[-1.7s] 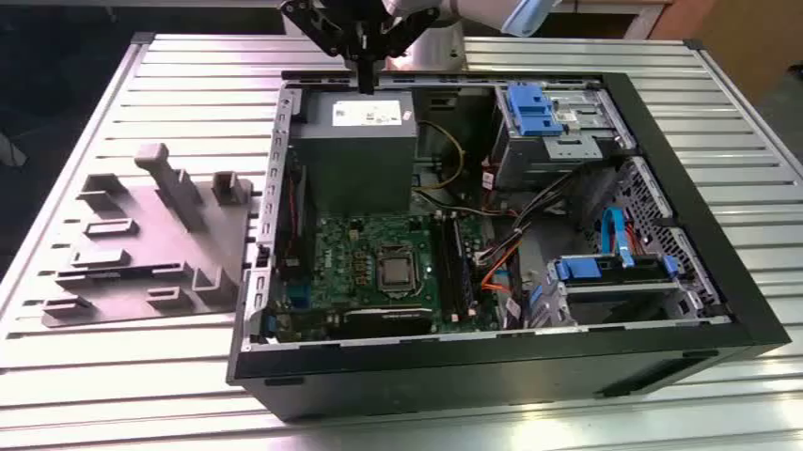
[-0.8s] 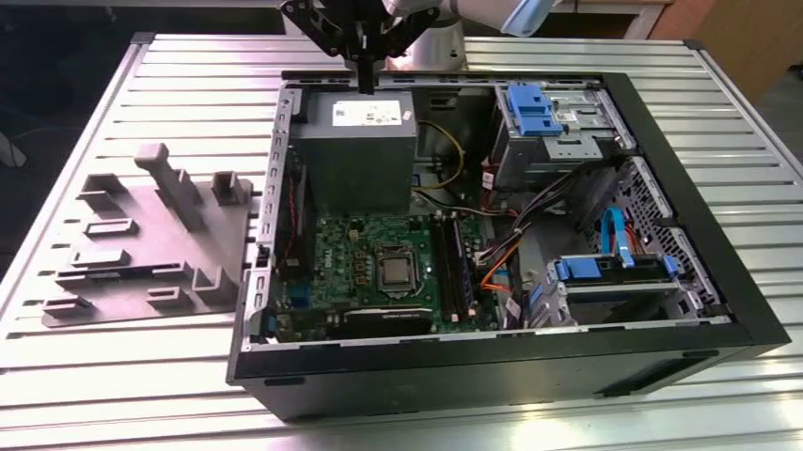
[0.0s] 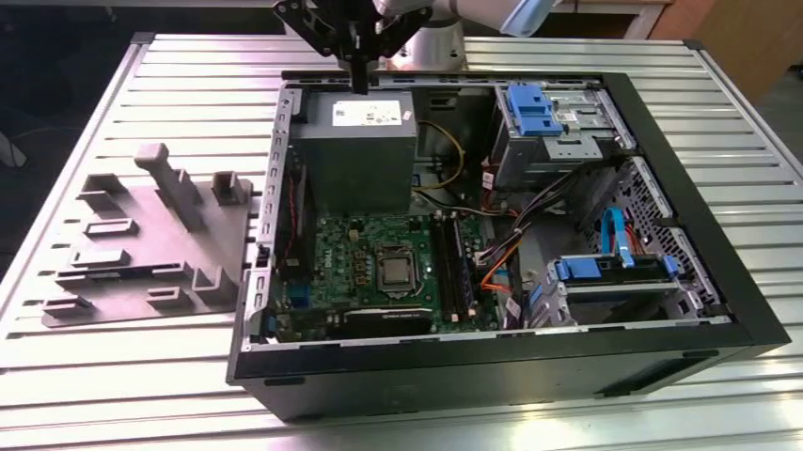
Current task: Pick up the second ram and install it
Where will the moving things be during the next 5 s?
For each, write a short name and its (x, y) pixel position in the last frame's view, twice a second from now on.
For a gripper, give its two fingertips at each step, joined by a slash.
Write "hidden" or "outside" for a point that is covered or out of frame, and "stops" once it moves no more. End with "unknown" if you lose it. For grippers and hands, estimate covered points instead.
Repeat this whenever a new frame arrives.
gripper: (361, 102)/(361, 102) (351, 102)/(351, 102) (336, 103)/(336, 103) (318, 103)/(317, 103) (300, 105)/(299, 105) (281, 106)/(281, 106) (260, 107)/(260, 107) (238, 109)/(238, 109) (218, 112)/(217, 112) (203, 116)/(203, 116) (193, 122)/(193, 122)

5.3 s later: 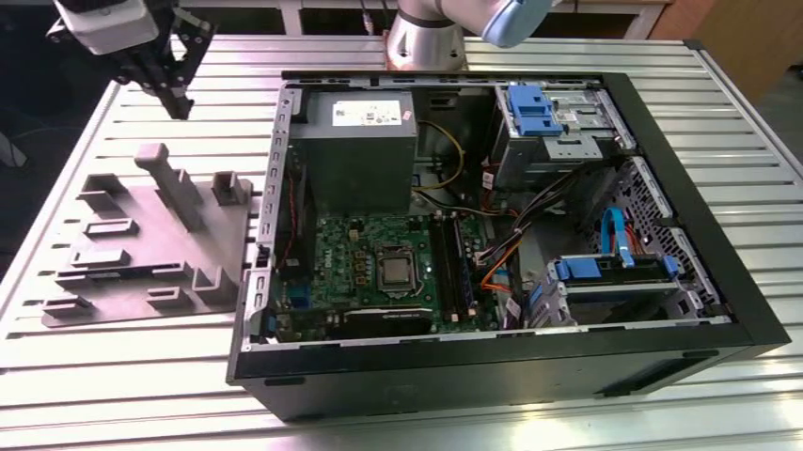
gripper: (187, 126)/(187, 126) (172, 131)/(172, 131) (160, 138)/(160, 138) (151, 146)/(150, 146) (140, 156)/(140, 156) (128, 166)/(128, 166) (118, 176)/(118, 176) (110, 186)/(109, 186) (104, 194)/(104, 194) (98, 203)/(98, 203) (92, 211)/(92, 211)

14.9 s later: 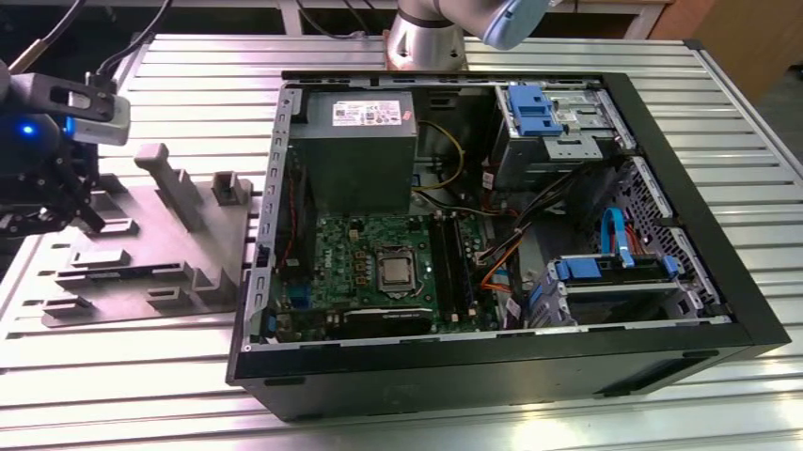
gripper: (95, 239)/(95, 239) (96, 241)/(95, 241) (95, 243)/(95, 243) (97, 246)/(97, 246) (99, 249)/(99, 249) (99, 256)/(99, 256) (99, 263)/(99, 263) (100, 267)/(100, 267) (102, 270)/(102, 270) (104, 273)/(104, 273) (107, 276)/(107, 276)

